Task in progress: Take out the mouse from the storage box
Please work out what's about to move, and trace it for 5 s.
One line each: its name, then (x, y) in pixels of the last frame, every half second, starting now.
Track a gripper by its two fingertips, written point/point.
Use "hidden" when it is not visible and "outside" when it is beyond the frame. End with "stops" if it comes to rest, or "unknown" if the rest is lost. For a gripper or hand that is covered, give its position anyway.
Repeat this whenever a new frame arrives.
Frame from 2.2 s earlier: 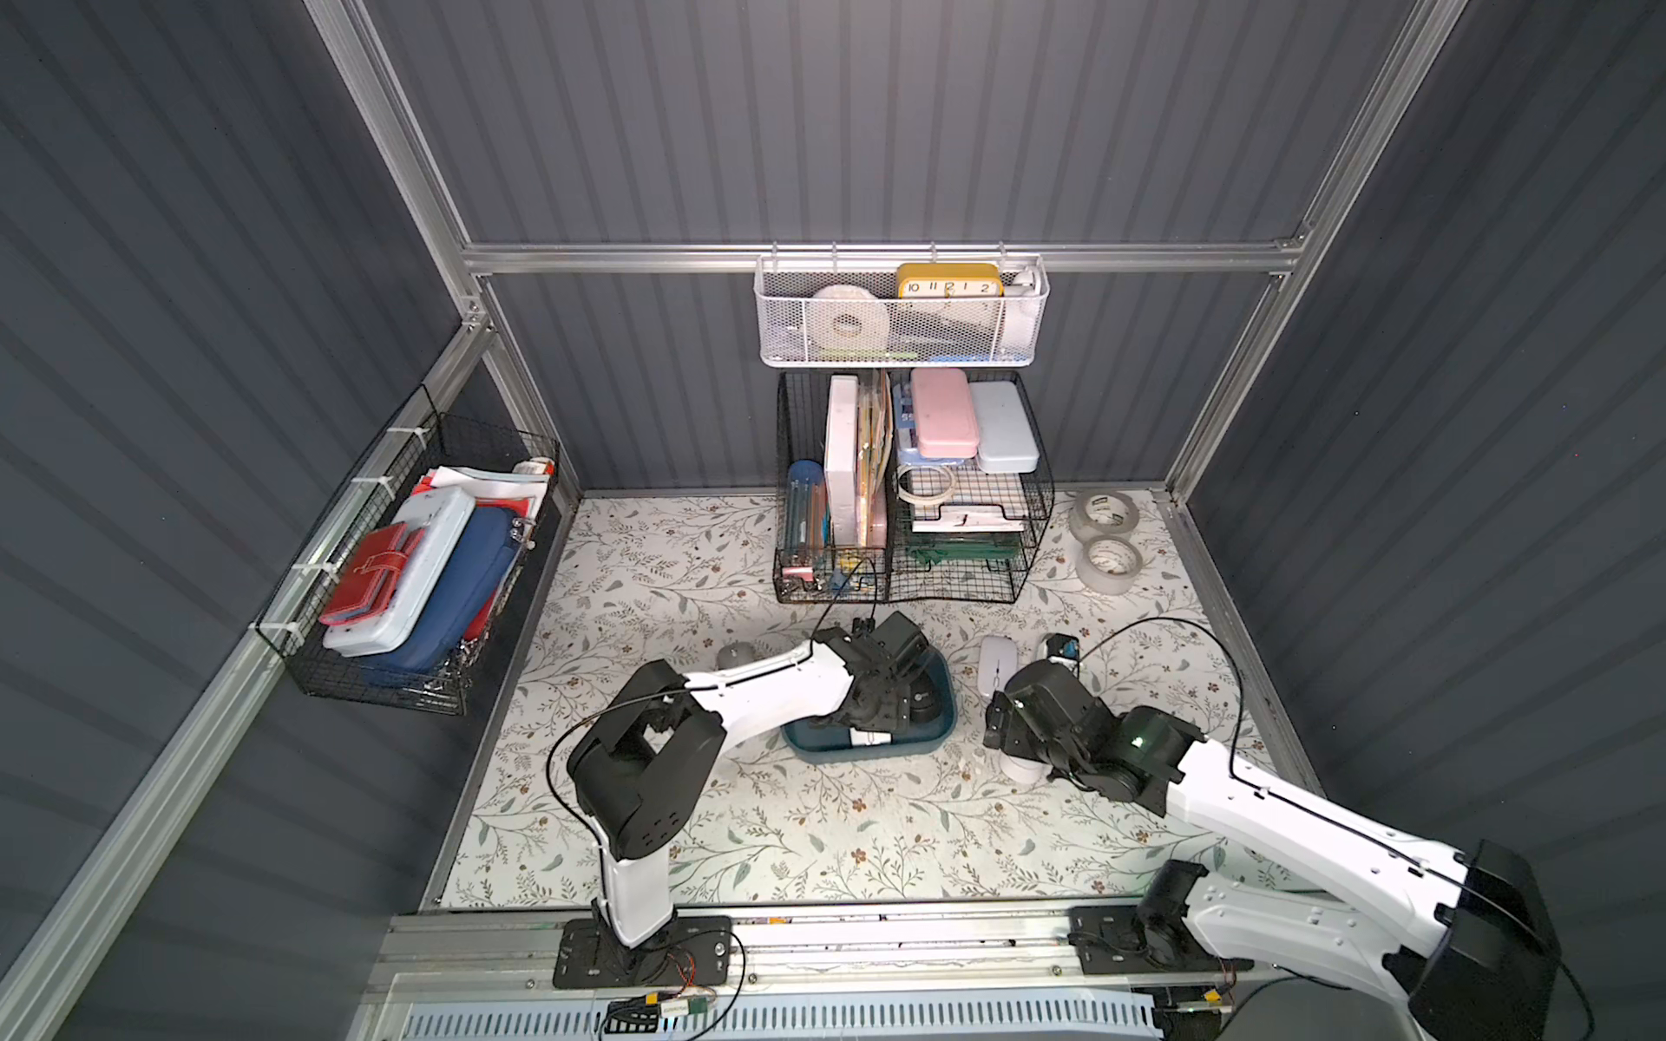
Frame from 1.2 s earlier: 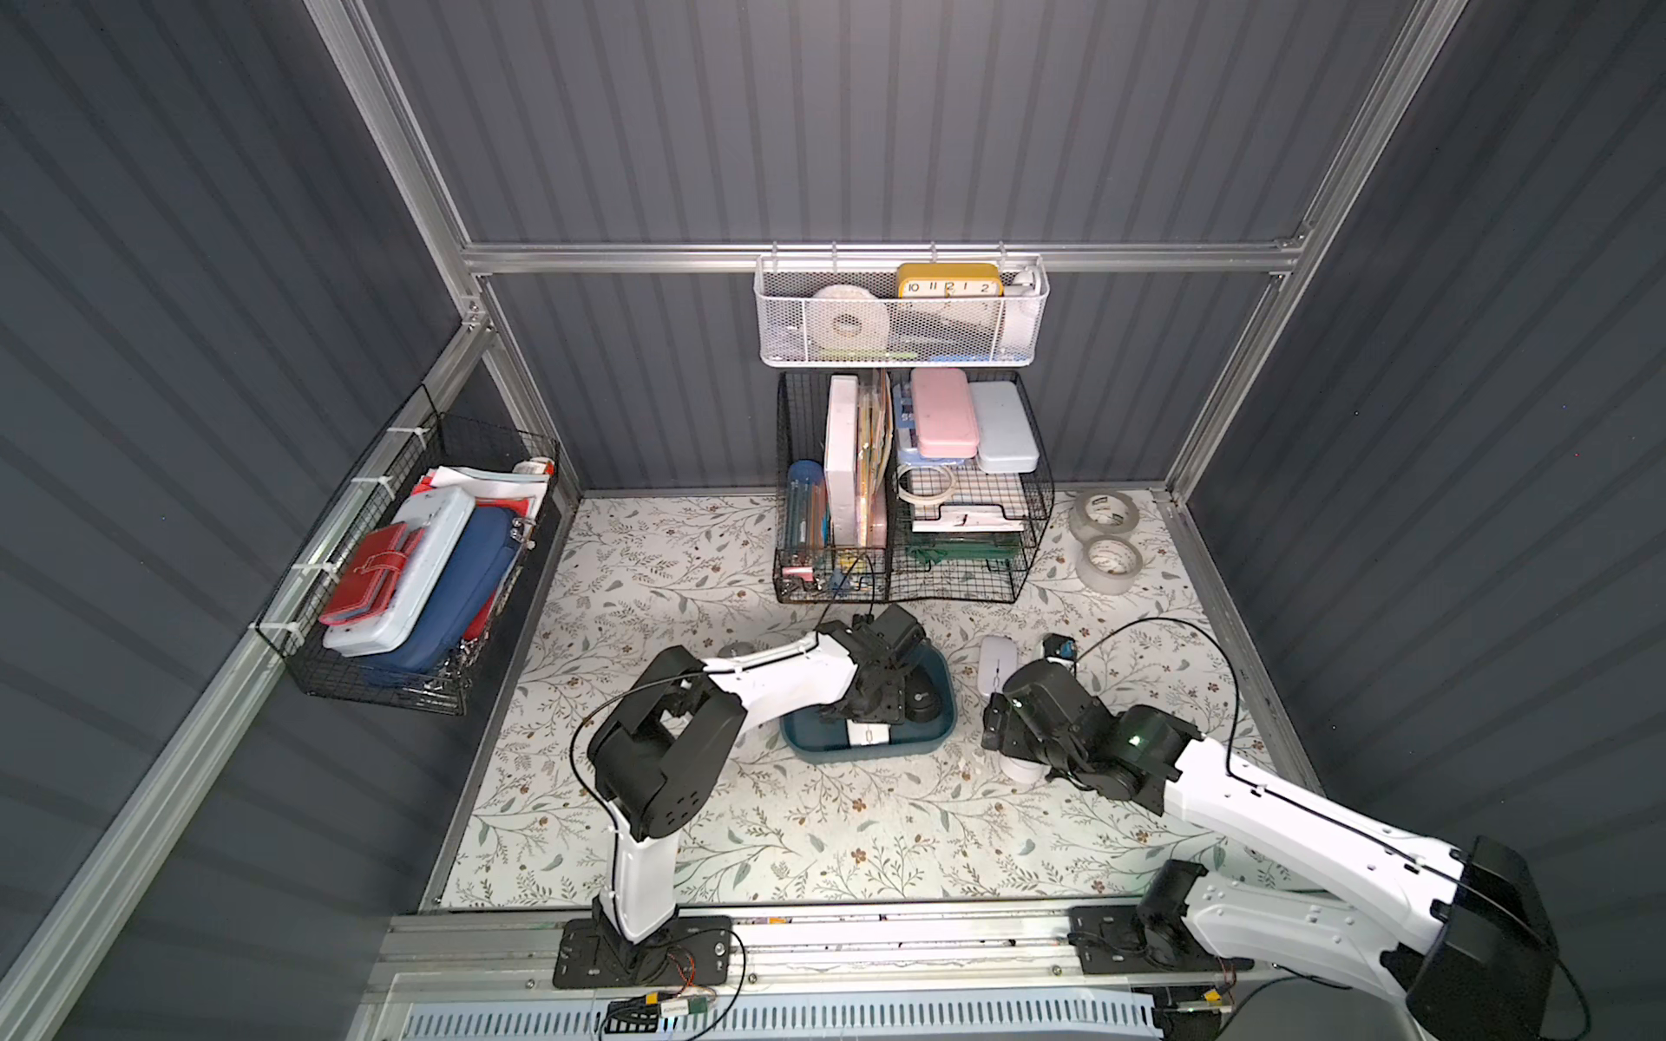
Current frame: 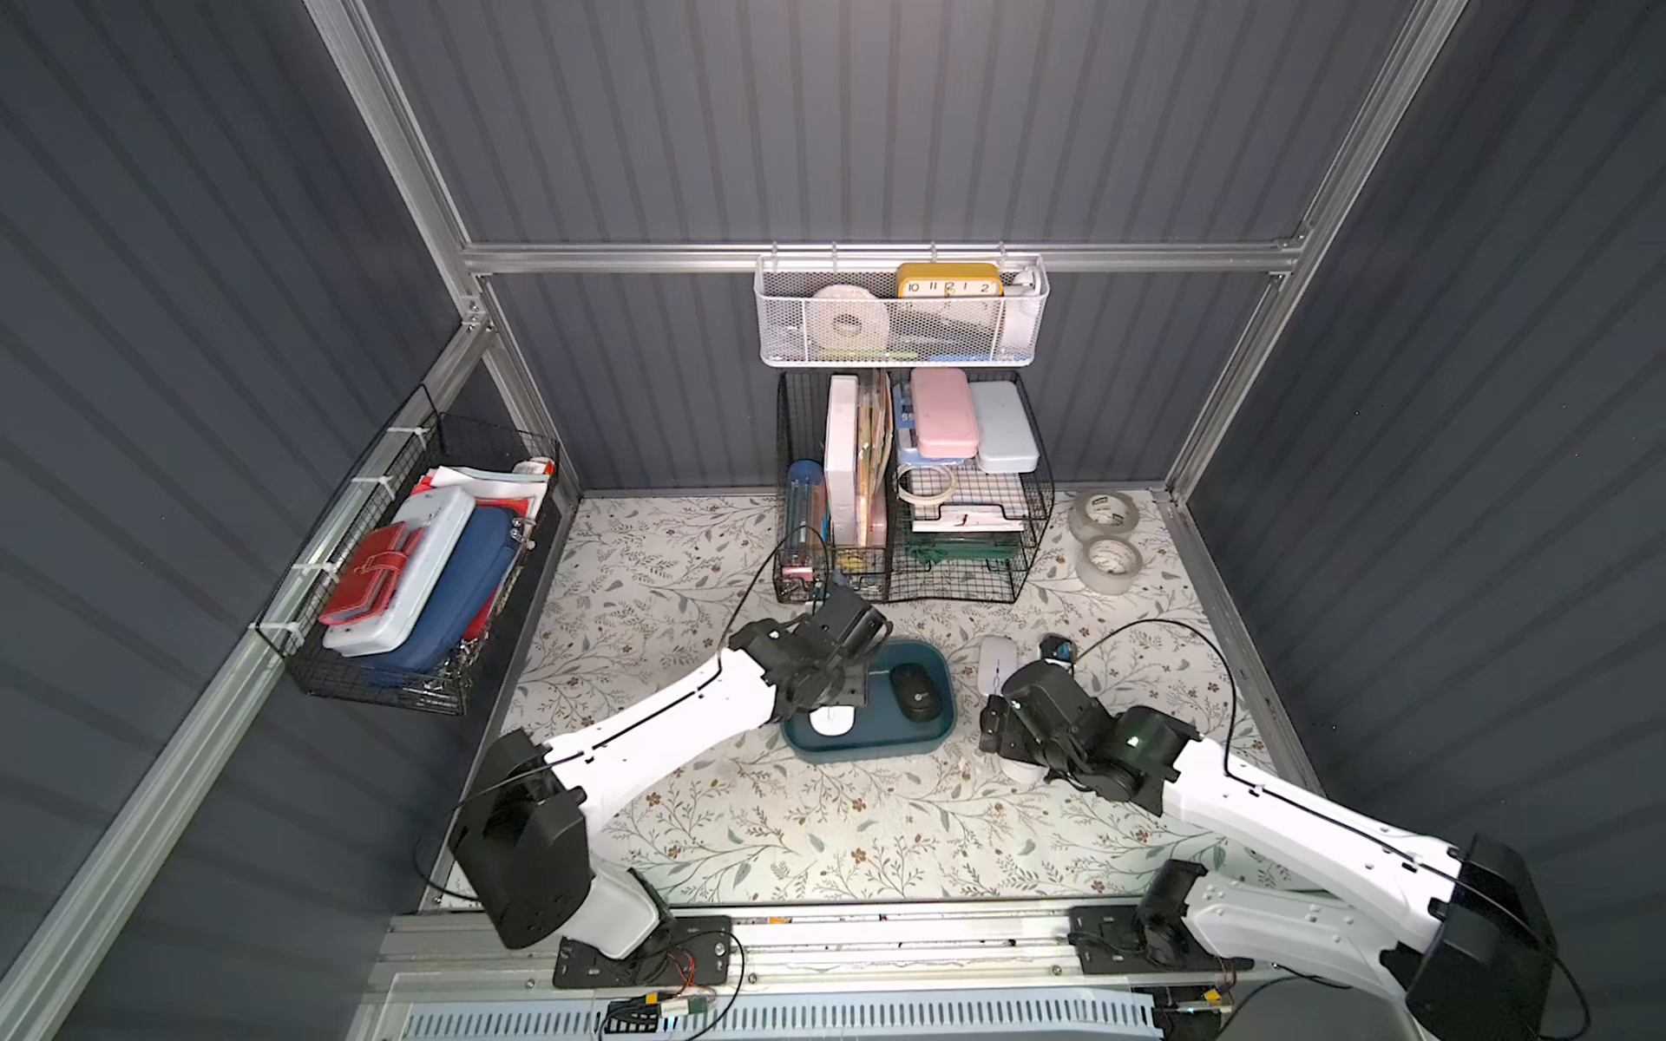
white computer mouse: (830, 695) (774, 741) (740, 777) (744, 788) (752, 776) stops
robot's left gripper: (812, 678)/(857, 678) (740, 724)/(788, 718) (706, 780)/(753, 766) (716, 778)/(760, 762) (729, 770)/(775, 756) (712, 755)/(769, 737) (748, 695)/(810, 680) (832, 686)/(897, 682) (870, 694)/(933, 691) (887, 689)/(946, 685) (882, 697)/(934, 693)

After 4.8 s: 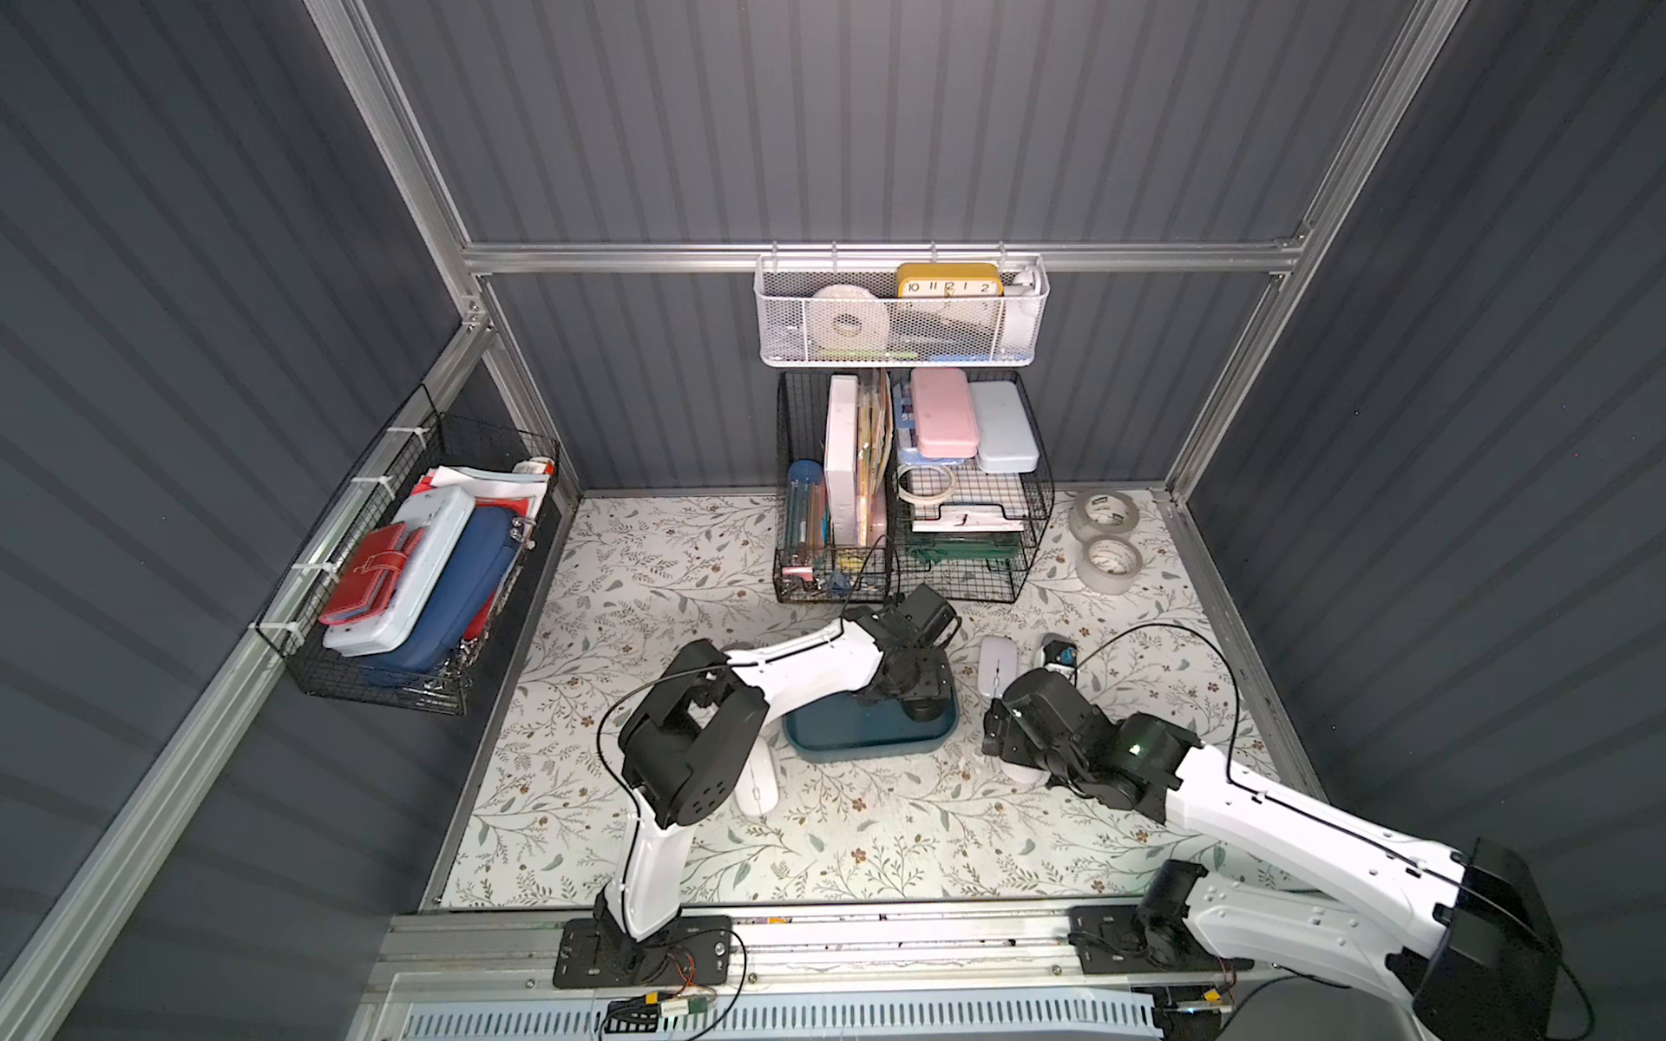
black computer mouse: (914, 690) (908, 693) (901, 695) (901, 695) (901, 694) (899, 689) (889, 685) hidden hidden (687, 744) (687, 744)
robot's left gripper: (887, 691)/(941, 687) (872, 700)/(923, 697) (876, 681)/(933, 683) (880, 684)/(933, 689) (885, 695)/(933, 701) (886, 690)/(926, 695) (877, 680)/(918, 684) (821, 677)/(865, 679) (701, 711)/(745, 696) (665, 755)/(704, 731) (667, 756)/(703, 729)

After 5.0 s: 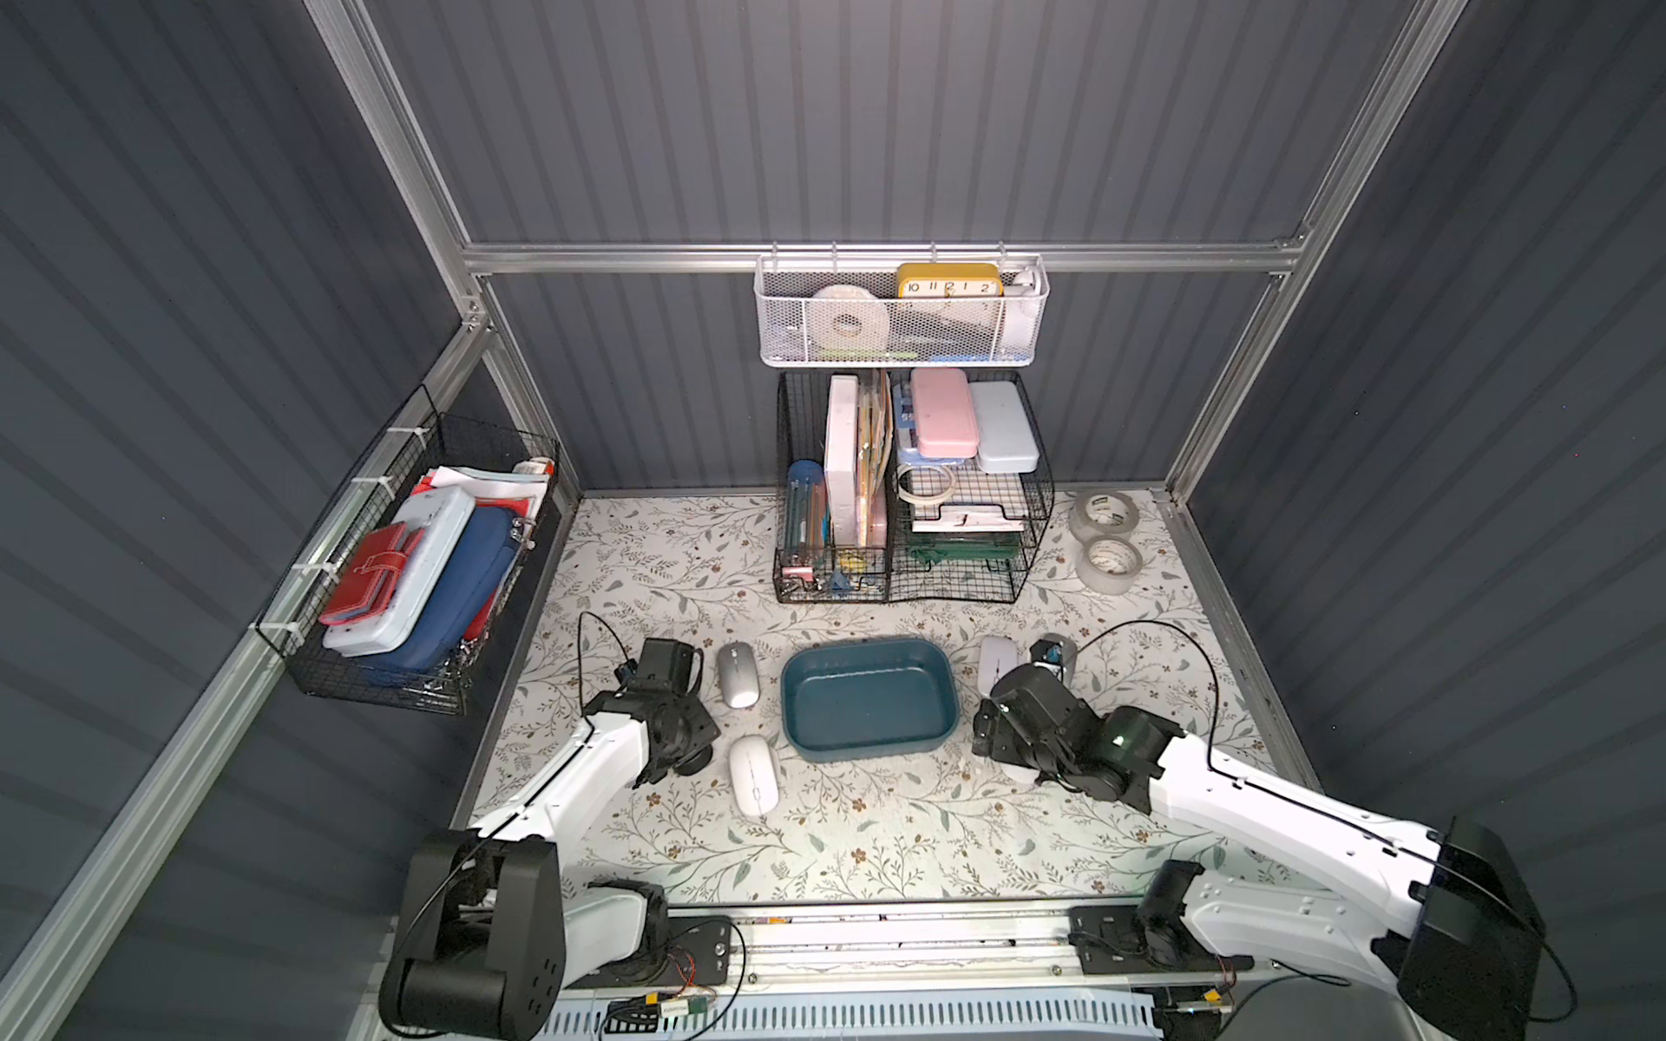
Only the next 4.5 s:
robot's left gripper: (666, 756)/(702, 729) (669, 762)/(708, 730) (659, 749)/(705, 710) (645, 699)/(703, 662) (618, 694)/(679, 652) (636, 630)/(701, 610) (644, 636)/(708, 630) stops
robot's right gripper: (975, 722)/(1033, 734) (974, 723)/(1032, 735) (977, 724)/(1035, 736) (1001, 697)/(1061, 712) (1065, 676)/(1135, 695) (1075, 618)/(1159, 627) (1123, 607)/(1201, 628) (1106, 629)/(1178, 645) (1083, 605)/(1153, 614) (1092, 607)/(1157, 621)

